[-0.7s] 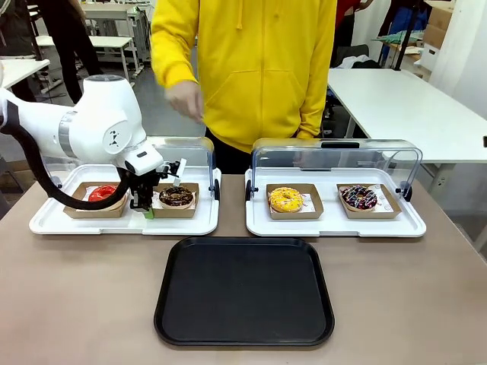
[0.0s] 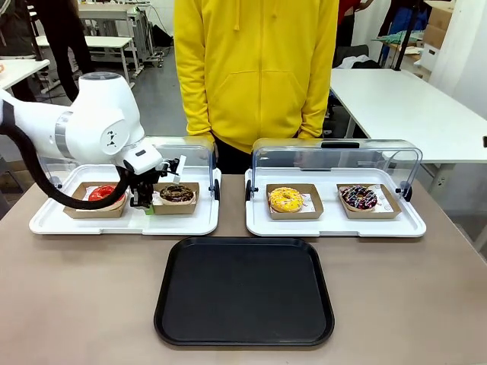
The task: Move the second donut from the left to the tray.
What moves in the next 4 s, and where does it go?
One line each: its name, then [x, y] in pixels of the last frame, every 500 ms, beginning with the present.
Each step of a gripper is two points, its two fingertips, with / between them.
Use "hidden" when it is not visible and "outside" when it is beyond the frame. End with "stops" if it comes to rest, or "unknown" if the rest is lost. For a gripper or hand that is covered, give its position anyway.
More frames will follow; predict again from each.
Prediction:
chocolate donut in cardboard box: [176, 198] [179, 204] [183, 210] [211, 238] [239, 267] [251, 274] [255, 275] stops
robot gripper: [150, 211]/[155, 208] [152, 221]/[157, 217] [154, 231]/[160, 227] [183, 261]/[188, 256] [210, 288]/[215, 284] [223, 295]/[228, 290] [225, 297]/[235, 291] [224, 299]/[238, 288] [224, 302]/[239, 283]

